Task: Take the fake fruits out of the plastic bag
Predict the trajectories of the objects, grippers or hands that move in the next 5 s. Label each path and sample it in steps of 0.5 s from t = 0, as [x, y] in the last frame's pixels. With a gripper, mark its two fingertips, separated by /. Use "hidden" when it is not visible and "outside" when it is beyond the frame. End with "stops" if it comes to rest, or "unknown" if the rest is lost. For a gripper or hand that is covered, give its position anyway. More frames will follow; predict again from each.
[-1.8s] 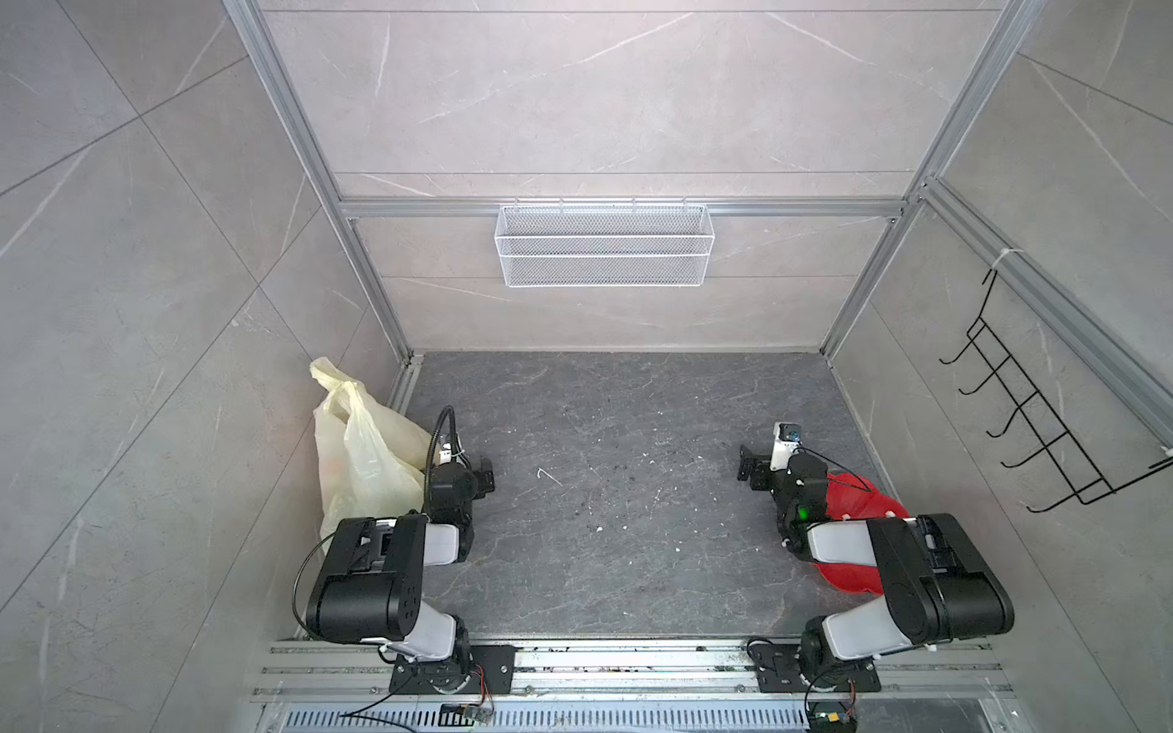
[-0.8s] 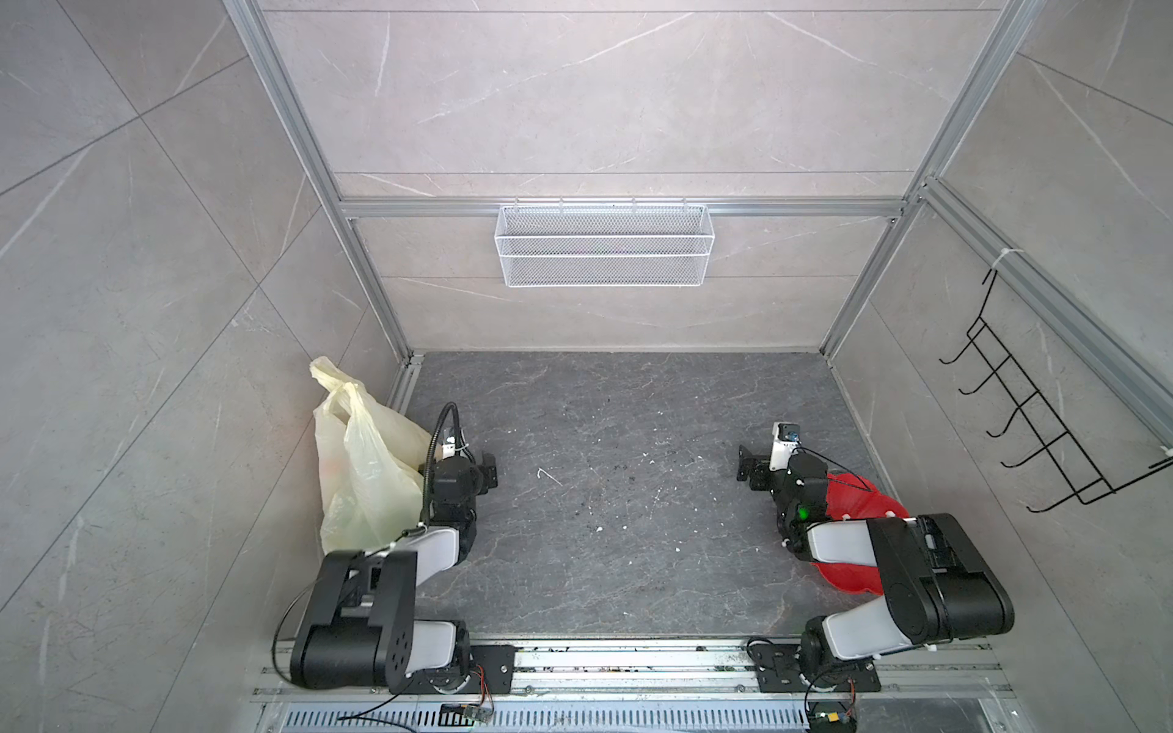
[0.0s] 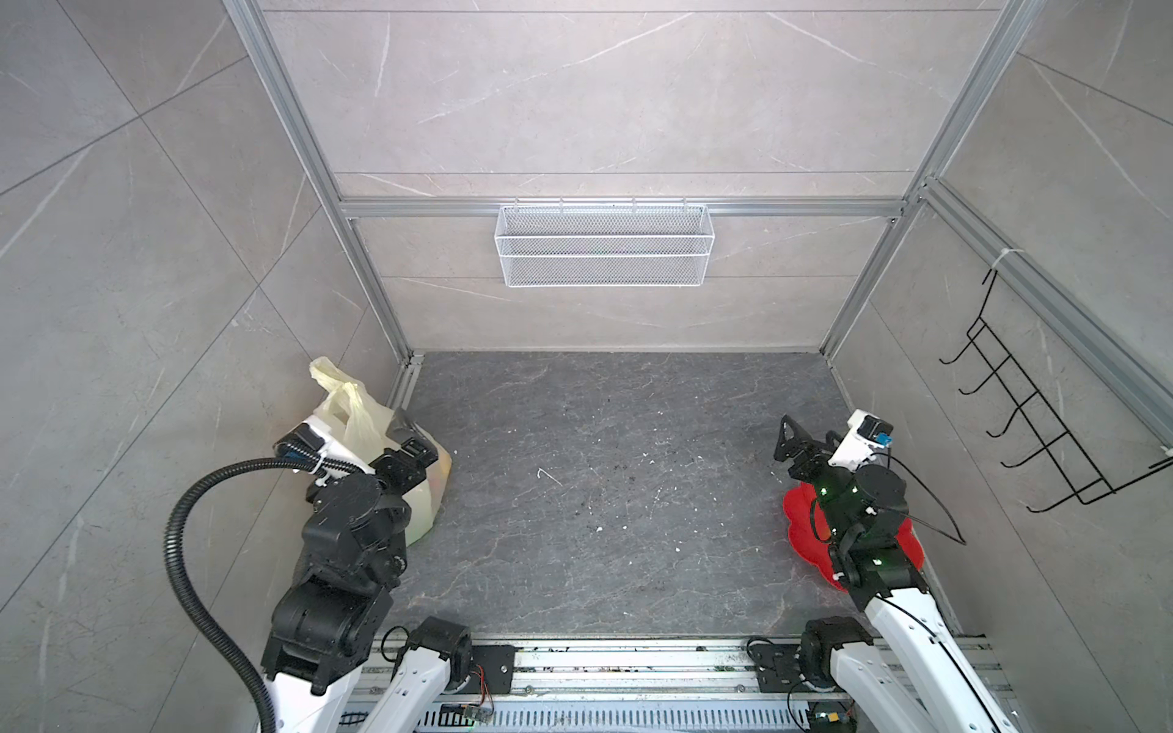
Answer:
pale yellow plastic bag: [379, 467] [379, 471] [374, 467] [388, 467] [496, 453] [598, 446] [625, 466] [602, 473] [580, 461] [573, 448] [571, 444]
left gripper: [429, 445]/[405, 414] [381, 392]/[368, 388] [379, 385]/[367, 381] [385, 383]/[372, 379] [518, 380]/[508, 374] [623, 384]/[614, 376] [625, 393]/[618, 385] [604, 396]/[598, 387] [606, 393]/[599, 384] [576, 408]/[570, 398] [560, 389]/[555, 379]
right gripper: [777, 449]/[786, 418] [762, 462]/[768, 436] [764, 462]/[768, 434] [762, 462]/[766, 436] [744, 479]/[740, 453] [730, 486]/[724, 459] [721, 481]/[715, 453] [717, 479]/[709, 450] [714, 480]/[706, 451] [710, 483]/[703, 452] [693, 483]/[685, 452]

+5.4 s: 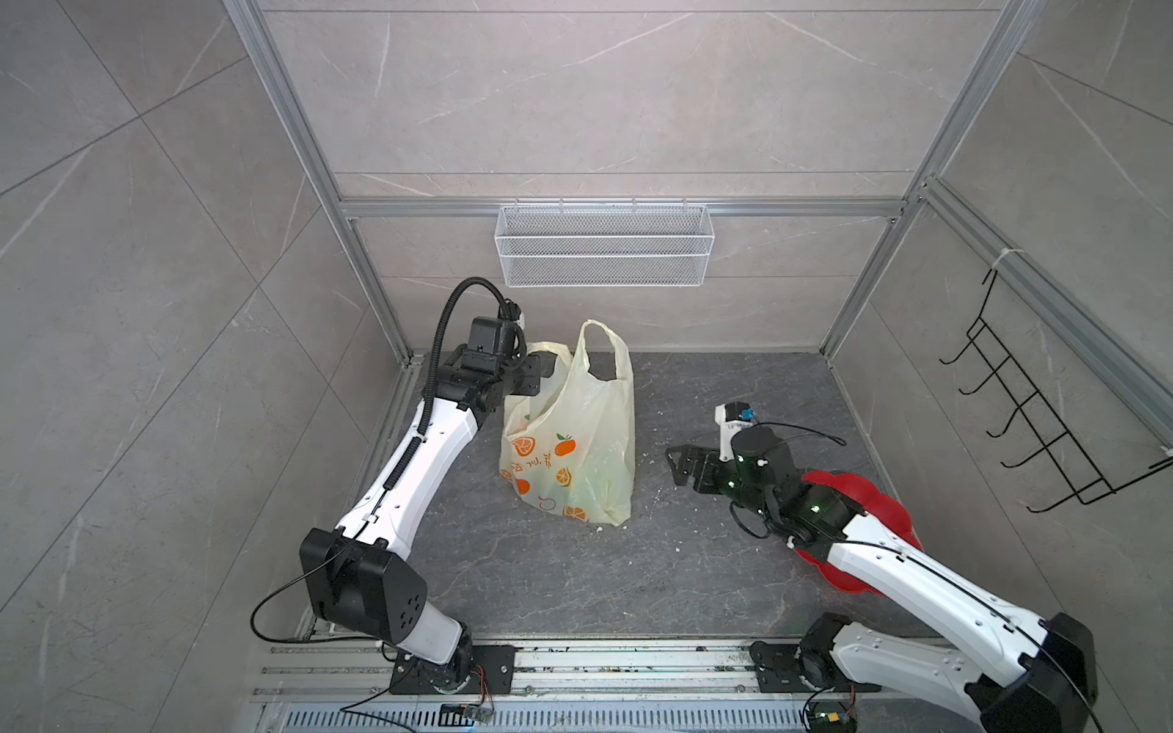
pale yellow plastic bag: [570, 443] [566, 447] [565, 451] [566, 451] [568, 452] [575, 443] [597, 439] [608, 451] stops
left gripper: [552, 366]/[548, 357] [543, 387]/[537, 376] [533, 410]/[524, 396] [535, 407]/[527, 393] [536, 403]/[529, 389] [539, 391]/[533, 379] [531, 430]/[523, 417] [534, 475]/[526, 459] [561, 475]/[554, 459] [592, 465]/[586, 452] [623, 456]/[618, 445]
right gripper: [676, 482]/[667, 451] [592, 434]/[588, 398] [548, 425]/[546, 388] [564, 416]/[561, 387] [579, 407]/[576, 385] [609, 393]/[608, 376] [662, 441]/[667, 424] [678, 490]/[683, 472] stops

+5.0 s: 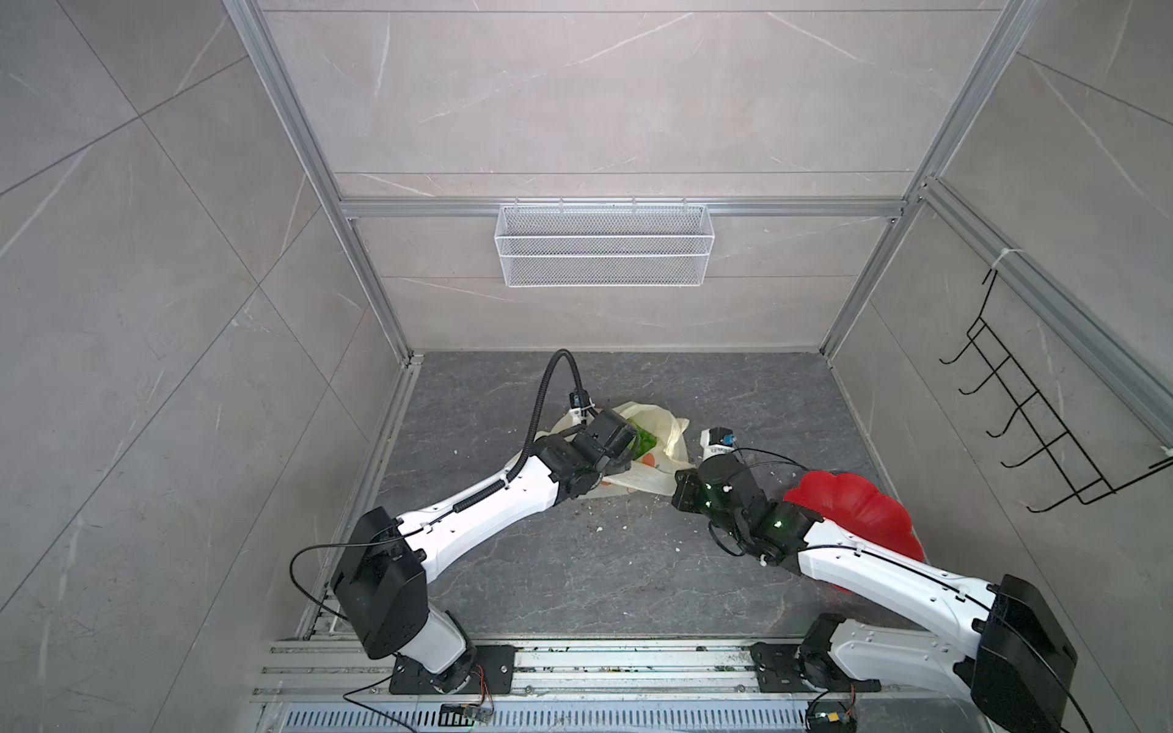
left gripper: [623, 456]/[618, 445] [608, 451]/[602, 442] [594, 455]/[589, 445] [582, 458]/[579, 447] [585, 462]/[581, 451] [585, 462]/[581, 451] [583, 459]/[579, 448] [573, 444]/[570, 434] [563, 429]/[561, 419] [552, 434]/[549, 424] [565, 449]/[562, 438]
right gripper: [673, 495]/[678, 478] [681, 505]/[686, 486] [693, 505]/[699, 487] [707, 492]/[711, 475] [697, 475]/[696, 456] [673, 464]/[671, 443] [653, 456]/[651, 435] [656, 466]/[652, 448] [660, 476]/[654, 461] [678, 476]/[670, 464] [688, 467]/[679, 455]

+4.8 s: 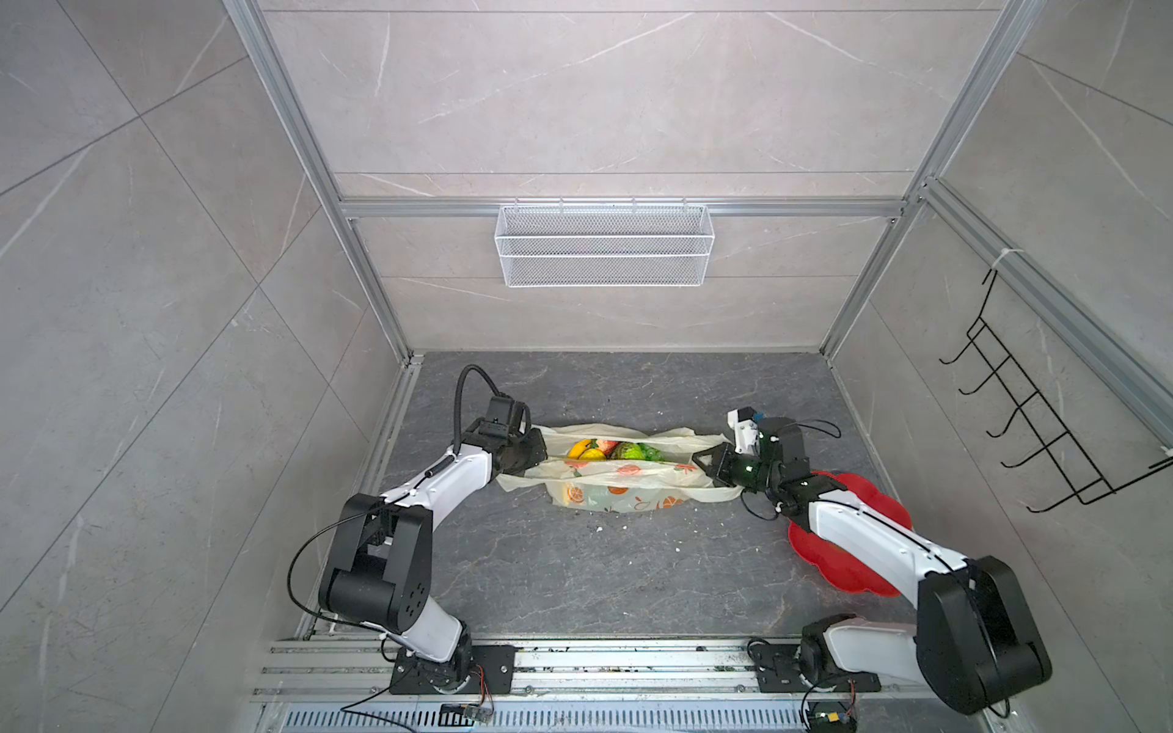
left gripper: [544, 454]/[541, 443] [596, 442]/[594, 429] [552, 445]/[549, 433] [573, 450]/[570, 437] [589, 454]/[587, 441] [609, 453]/[607, 435] [623, 450]/[622, 428] [612, 438]/[618, 421] [590, 445]/[594, 434] [555, 451]/[555, 440] [545, 446]/[543, 436]
right gripper: [702, 467]/[693, 456] [667, 465]/[658, 453] [705, 452]/[696, 441] [688, 457]/[680, 448] [692, 461]/[685, 453] [691, 465]/[684, 456] [691, 465]/[684, 457] [693, 465]/[686, 458] [697, 465]/[689, 456] [715, 462]/[707, 453] [704, 458]/[695, 449]

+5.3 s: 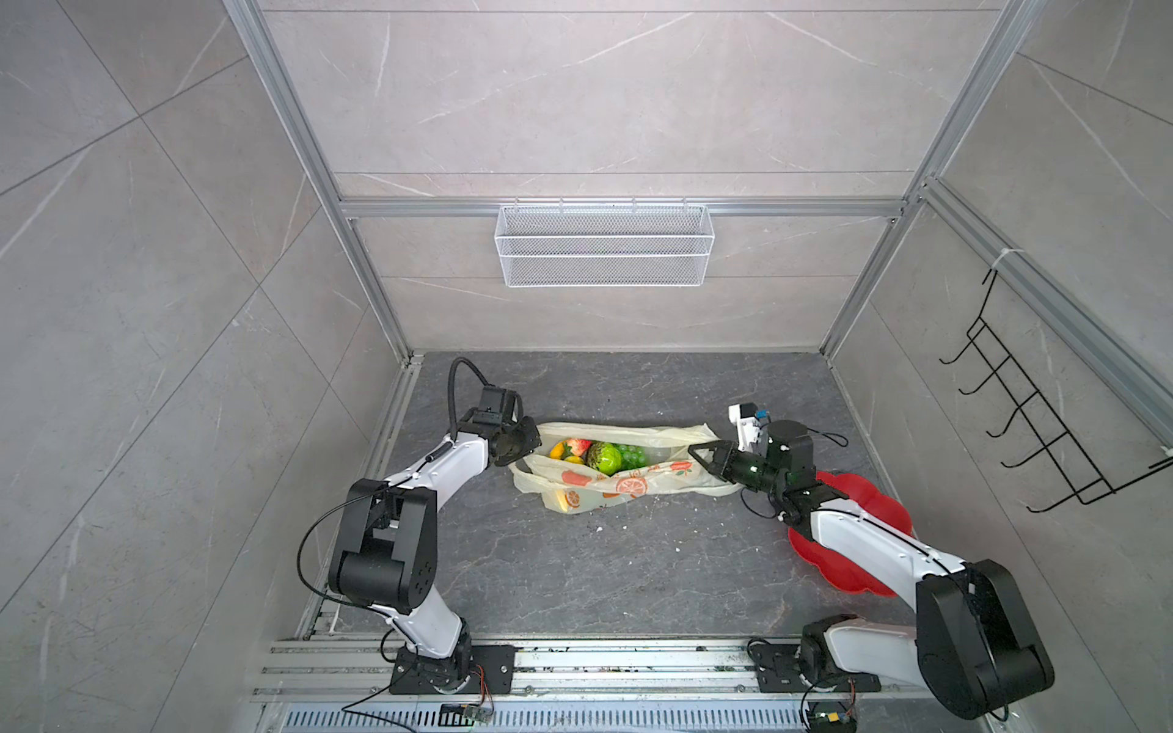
red fake apple: [577, 449] [581, 444] [581, 443] [581, 445] [577, 448] [590, 432] stops
left gripper: [539, 443]/[535, 434] [563, 445]/[559, 433] [566, 447]/[563, 434] [566, 451]/[563, 438] [549, 448]/[546, 436] [571, 423]/[568, 412] [586, 420]/[583, 408] [580, 453]/[577, 441] [566, 475]/[563, 464] stops
right gripper: [697, 456]/[687, 447] [675, 460]/[666, 446] [669, 475]/[666, 450] [666, 488]/[666, 459] [684, 492]/[680, 474] [684, 489]/[677, 476] [674, 493]/[668, 479] [670, 496]/[664, 481] [679, 488]/[670, 476] [677, 486]/[673, 464] [657, 474]/[649, 449]

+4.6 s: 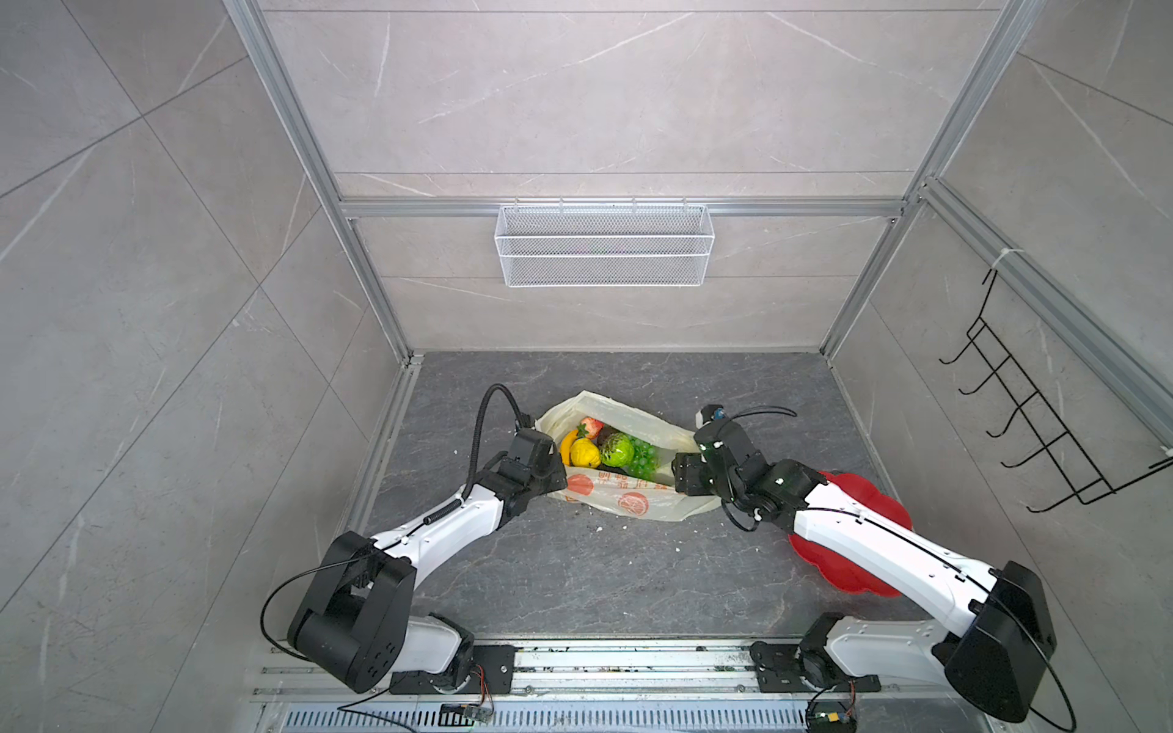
green fake grapes: [640, 458] [640, 458] [641, 452] [643, 446] [645, 440] stops
left gripper: [563, 480]/[559, 469] [563, 480]/[559, 469] [554, 489]/[550, 478] [557, 492]/[554, 480] [564, 494]/[562, 480] [599, 463]/[599, 447] [599, 440]/[602, 427] [576, 428]/[579, 416] [558, 417]/[556, 404] [563, 434]/[561, 421] [563, 434]/[561, 421]
right gripper: [676, 486]/[673, 462] [653, 471]/[643, 445] [674, 460]/[668, 441] [684, 448]/[677, 433] [690, 435]/[683, 424] [693, 432]/[686, 424] [693, 432]/[686, 425] [687, 423]/[679, 414] [678, 410]/[671, 400] [672, 432]/[676, 411] [667, 453]/[667, 438]

